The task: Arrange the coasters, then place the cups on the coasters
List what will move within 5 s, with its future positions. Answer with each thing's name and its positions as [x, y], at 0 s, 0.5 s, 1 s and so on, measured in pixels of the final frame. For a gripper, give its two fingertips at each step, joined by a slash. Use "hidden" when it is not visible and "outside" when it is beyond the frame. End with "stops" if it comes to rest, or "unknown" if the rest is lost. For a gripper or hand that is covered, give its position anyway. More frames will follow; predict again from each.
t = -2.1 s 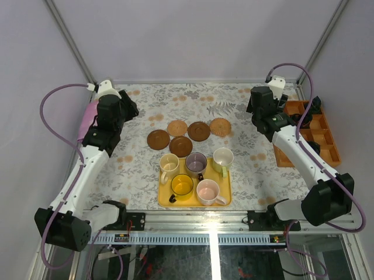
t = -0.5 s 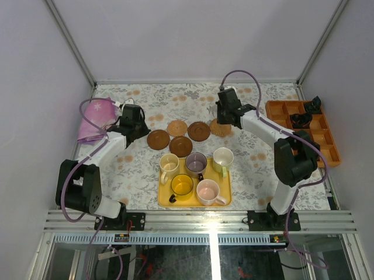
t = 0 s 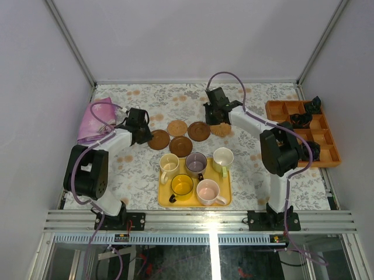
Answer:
dark brown wooden coaster: [158, 139] [158, 139] [158, 137] [153, 130] [150, 128] [150, 126] [153, 125] [159, 126] [160, 126] [157, 125] [157, 125]
dark brown wooden coaster: [199, 131] [199, 131] [199, 130] [214, 112] [236, 111] [248, 123] [243, 130] [237, 131] [239, 130] [243, 129] [243, 129]
robot's left gripper: [150, 138]/[150, 138] [154, 139]/[155, 139] [156, 134]/[157, 134] [150, 127]/[151, 126] [147, 124]/[147, 124] [147, 123]/[147, 123] [151, 122]/[151, 122] [163, 125]/[163, 125] [159, 124]/[159, 124] [152, 122]/[152, 122] [155, 116]/[155, 116]
robot's right gripper: [208, 123]/[208, 123] [201, 129]/[201, 129] [199, 127]/[199, 127] [214, 109]/[214, 109] [240, 111]/[240, 111] [252, 126]/[252, 126] [238, 131]/[238, 131] [235, 130]/[235, 130] [244, 127]/[244, 127] [246, 128]/[246, 128] [240, 111]/[244, 111]

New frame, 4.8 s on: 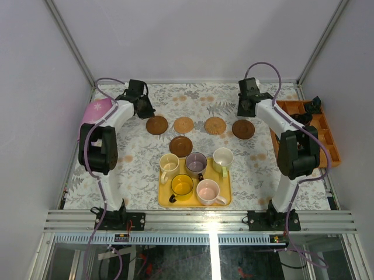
light woven coaster: [183, 125] [183, 125] [183, 124] [183, 123] [182, 122] [176, 118] stops
dark brown wooden coaster: [181, 146] [181, 146] [186, 143] [192, 138] [198, 133] [195, 124] stops
robot's left gripper: [152, 115]/[153, 115] [172, 136]/[172, 136] [181, 145]/[181, 145] [192, 138]/[192, 138] [198, 129]/[198, 129] [192, 120]/[193, 120] [194, 118]/[195, 118] [186, 108]/[187, 108] [154, 117]/[155, 117] [150, 122]/[151, 122] [155, 125]/[155, 125]
robot's right gripper: [242, 115]/[247, 115] [238, 114]/[238, 114] [232, 117]/[232, 117] [228, 121]/[228, 121] [221, 122]/[221, 122] [218, 122]/[218, 122] [218, 123]/[218, 123] [219, 121]/[219, 121] [216, 118]/[216, 118] stops

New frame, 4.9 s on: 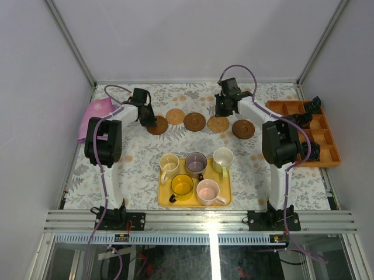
light woven coaster: [175, 117] [175, 117] [175, 117] [175, 117] [175, 117] [174, 118] [173, 122] [172, 125] stops
robot's left gripper: [154, 125]/[154, 125] [151, 125]/[152, 125] [146, 124]/[146, 124] [152, 113]/[153, 113] [178, 108]/[179, 108] [176, 115]/[177, 115] [173, 122]/[174, 121] [173, 122]/[174, 122] [172, 115]/[173, 115] [165, 103]/[166, 103] [149, 117]/[161, 112]
robot's right gripper: [216, 116]/[216, 116] [217, 116]/[217, 116] [216, 114]/[216, 114] [218, 114]/[218, 114] [219, 115]/[219, 115] [218, 119]/[218, 119] [218, 123]/[218, 123] [218, 123]/[218, 123] [219, 121]/[219, 121] [229, 111]/[229, 111] [239, 135]/[250, 136]

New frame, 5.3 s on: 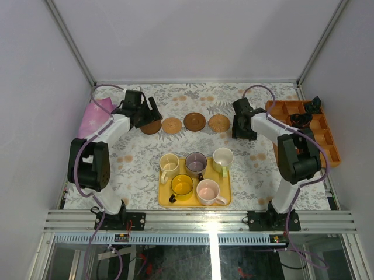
robot's left gripper: [146, 122]/[160, 116] [144, 123]/[157, 117] [141, 124]/[155, 118] [141, 126]/[154, 120] [140, 126]/[154, 120] [141, 128]/[153, 123] [151, 130]/[152, 129] [165, 137]/[165, 137] [168, 132]/[169, 131] [167, 133]/[167, 133] [161, 132]/[161, 132]
robot's right gripper: [238, 138]/[249, 139] [238, 141]/[248, 143] [237, 137]/[247, 139] [237, 133]/[247, 135] [237, 132]/[247, 134] [241, 130]/[249, 132] [244, 121]/[248, 122] [246, 120]/[246, 120] stops

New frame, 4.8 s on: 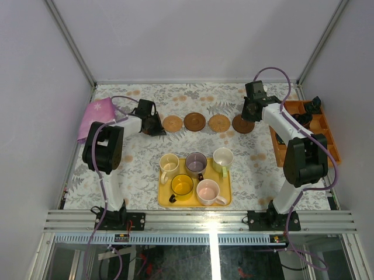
robot's left gripper: [164, 132]/[164, 132] [158, 131]/[158, 131] [156, 130]/[156, 130] [159, 124]/[159, 124] [149, 114]/[158, 111] [139, 119]/[157, 113] [132, 127]/[150, 120] [133, 133]/[150, 126] stops
robot's right gripper: [246, 119]/[246, 119] [246, 120]/[246, 120] [245, 122]/[245, 122] [244, 119]/[245, 119] [248, 107]/[255, 109] [252, 111]/[272, 116] [253, 120]/[273, 125] [239, 140]/[258, 142] [227, 157]/[244, 156] [216, 173]/[233, 170] [218, 173]/[234, 171]

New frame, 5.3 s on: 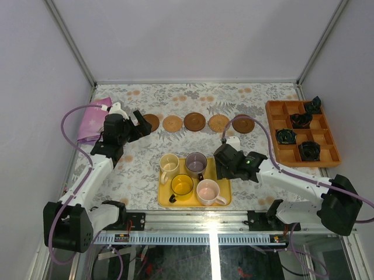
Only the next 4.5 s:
robot's left gripper: [133, 131]/[151, 125] [132, 132]/[150, 125] [132, 132]/[150, 125] [132, 133]/[150, 127] [132, 134]/[150, 128] [133, 124]/[151, 116] [136, 126]/[152, 118] stops
robot's right gripper: [219, 174]/[233, 172] [223, 174]/[226, 174] [224, 174]/[226, 173] [227, 156]/[229, 156] [247, 131]/[250, 131] [254, 127]/[256, 127] [249, 125]/[251, 125] stops

